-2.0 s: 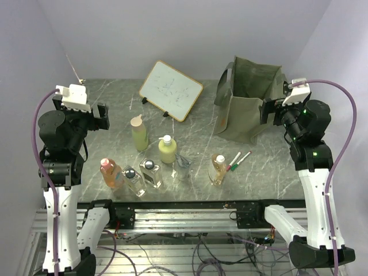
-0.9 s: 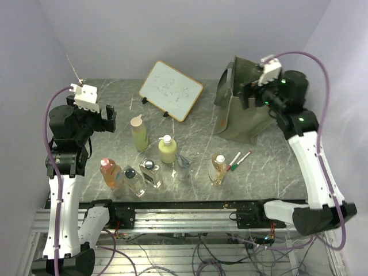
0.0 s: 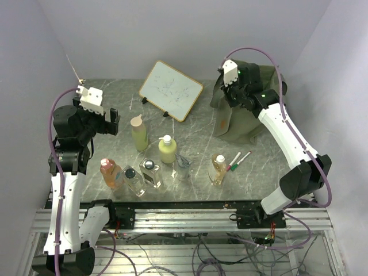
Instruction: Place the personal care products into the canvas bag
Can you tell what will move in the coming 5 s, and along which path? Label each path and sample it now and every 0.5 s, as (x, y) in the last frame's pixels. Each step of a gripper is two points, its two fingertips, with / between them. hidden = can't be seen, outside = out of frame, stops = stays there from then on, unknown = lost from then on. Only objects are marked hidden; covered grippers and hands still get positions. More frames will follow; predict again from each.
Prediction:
olive canvas bag: (248, 103) (242, 111) (240, 116) (239, 117) stops
left gripper: (114, 109)/(76, 99) (115, 110)/(78, 99) (116, 111)/(79, 99) (118, 115)/(82, 101) (121, 118)/(86, 103) (121, 119)/(86, 103) (122, 116)/(88, 102) (122, 116)/(88, 102) (122, 116)/(89, 102) (123, 118)/(90, 103) (123, 120)/(90, 105)
right gripper: (229, 105)/(233, 106) (228, 115)/(231, 117) (228, 125)/(231, 127) (224, 126)/(231, 131) (219, 126)/(230, 135) (210, 123)/(224, 132) (204, 160)/(225, 166) (204, 172)/(227, 177) (202, 169)/(225, 175) stops

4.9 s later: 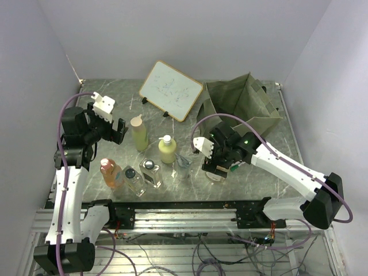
amber bottle with white cap: (216, 168) (216, 167) (212, 149) (209, 130) (206, 112) (232, 88) (245, 93) (238, 107) (239, 104) (238, 109) (237, 111)
left gripper: (123, 120)/(90, 105) (124, 122)/(91, 106) (124, 120)/(92, 104) (124, 118)/(93, 102) (124, 116)/(94, 100) (124, 113)/(94, 97) (125, 111)/(96, 94) (129, 113)/(100, 95) (129, 113)/(100, 95) (129, 114)/(101, 97) (130, 116)/(101, 98)
right gripper: (204, 168)/(226, 176) (205, 166)/(225, 174) (205, 147)/(221, 156) (206, 127)/(218, 137) (207, 108)/(214, 118) (228, 80)/(237, 93) (241, 81)/(247, 93) (234, 97)/(240, 107) (235, 94)/(240, 103) (234, 99)/(240, 107) (233, 102)/(240, 109)

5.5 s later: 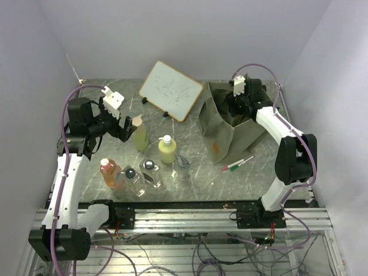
yellow-green pump bottle: (167, 150) (167, 150) (167, 150) (167, 150) (167, 150) (167, 150) (167, 150) (167, 150) (168, 149) (169, 149) (176, 135)
left gripper: (130, 118)/(102, 99) (130, 119)/(102, 100) (130, 123)/(102, 103) (131, 123)/(104, 103) (129, 119)/(100, 102) (120, 108)/(90, 99) (109, 102)/(78, 97) (107, 102)/(76, 98) (108, 102)/(76, 98) (109, 103)/(77, 98) (112, 104)/(79, 98)
right gripper: (231, 105)/(239, 112) (230, 105)/(240, 113) (228, 102)/(241, 111) (233, 95)/(242, 105) (233, 94)/(238, 106) (192, 120)/(207, 129) (165, 138)/(181, 146) (162, 140)/(176, 147) (162, 140)/(175, 147) (162, 139)/(175, 145) (170, 125)/(182, 132)

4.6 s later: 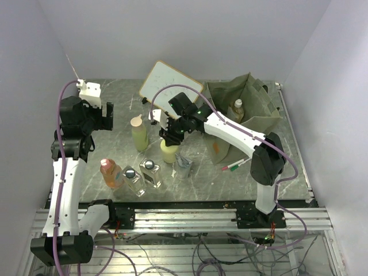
yellow-green pump bottle: (169, 149) (179, 129) (190, 108) (206, 87) (222, 99) (234, 109) (226, 108) (223, 107) (223, 108) (223, 108) (224, 111)
left gripper: (110, 103)/(78, 98) (113, 104)/(80, 98) (117, 106)/(83, 98) (121, 108)/(87, 98) (124, 110)/(92, 98) (127, 112)/(95, 99) (127, 112)/(95, 99) (127, 113)/(95, 99) stops
right gripper: (163, 139)/(175, 144) (174, 119)/(185, 127) (187, 98)/(197, 107) (204, 79)/(213, 89) (220, 88)/(229, 98) (232, 97)/(240, 106) (223, 99)/(232, 107) (219, 100)/(228, 108) (217, 100)/(227, 108) (218, 101)/(227, 108) (219, 104)/(227, 111)

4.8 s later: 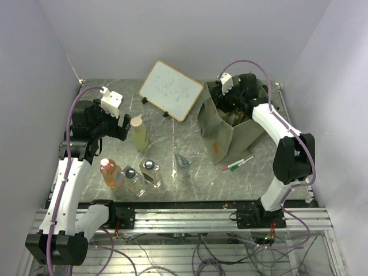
clear square bottle with dark label: (151, 174) (151, 174) (151, 174) (151, 174) (151, 174) (151, 174) (151, 174) (151, 174) (152, 173) (150, 162) (148, 150)
left gripper: (128, 115)/(97, 101) (128, 117)/(97, 102) (128, 119)/(96, 104) (128, 121)/(96, 106) (129, 127)/(100, 109) (121, 119)/(90, 107) (102, 107)/(71, 104) stops
right gripper: (219, 104)/(227, 111) (219, 105)/(228, 112) (218, 99)/(229, 109) (224, 88)/(236, 100) (215, 96)/(226, 107) (180, 131)/(199, 138) (148, 165)/(167, 172) (137, 168)/(158, 177) (138, 167)/(156, 177) (137, 156)/(155, 166) (136, 143)/(154, 153)

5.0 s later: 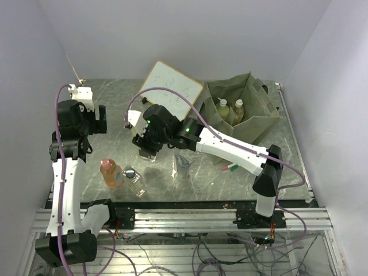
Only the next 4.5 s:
clear square bottle with dark label: (147, 148) (146, 130) (177, 99) (217, 82) (241, 86) (233, 96) (228, 102) (225, 103) (222, 105) (221, 107)
left gripper: (102, 105)/(71, 103) (103, 104)/(72, 102) (109, 105)/(77, 101) (138, 105)/(108, 95) (176, 103)/(156, 92) (201, 102)/(190, 96) (203, 100)/(200, 98) (202, 98)/(200, 97) stops
right gripper: (135, 141)/(154, 152) (139, 124)/(155, 136) (171, 94)/(184, 107) (213, 75)/(222, 89) (239, 74)/(245, 87) (233, 83)/(239, 95) (228, 90)/(235, 101) (223, 94)/(230, 104) (219, 97)/(226, 107) (215, 100)/(223, 110)

